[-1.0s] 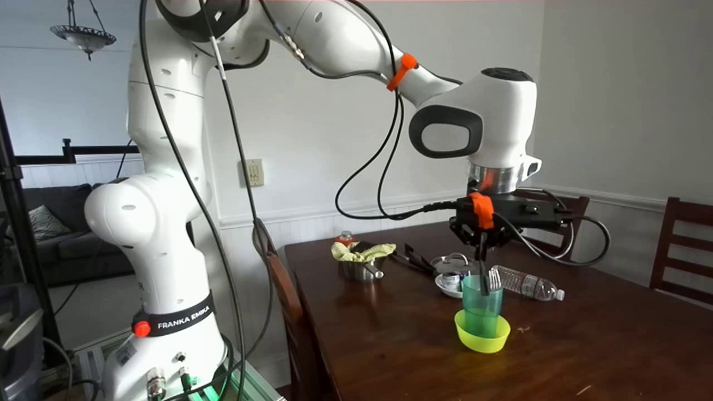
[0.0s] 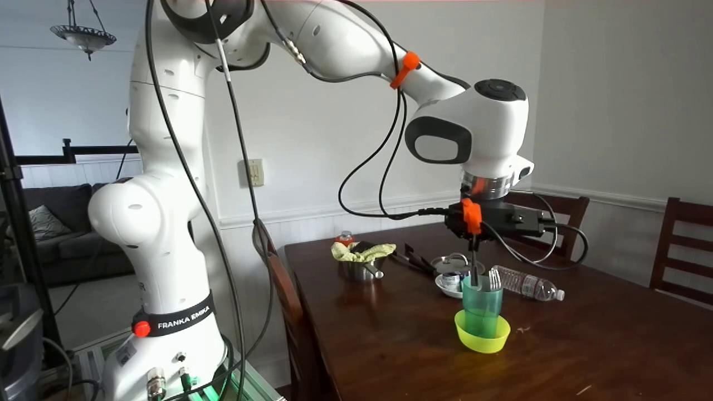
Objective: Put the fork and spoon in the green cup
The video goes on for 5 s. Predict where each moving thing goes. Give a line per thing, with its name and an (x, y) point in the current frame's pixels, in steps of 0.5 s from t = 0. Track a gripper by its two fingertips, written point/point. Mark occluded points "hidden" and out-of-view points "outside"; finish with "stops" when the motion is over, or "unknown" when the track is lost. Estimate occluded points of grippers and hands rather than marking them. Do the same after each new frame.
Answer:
metal spoon: (474, 267) (475, 272) (477, 277) (479, 285) (480, 292) (480, 298) (480, 302) (481, 307) stops
gripper: (474, 250)/(471, 250) (477, 247)/(474, 247) (479, 249)/(476, 248) (480, 252)/(477, 251) (479, 258)/(476, 258) (479, 261)/(476, 261) (480, 264)/(475, 263) (491, 264)/(465, 259) (507, 257)/(467, 250) (517, 248)/(475, 240) (520, 248)/(477, 238)

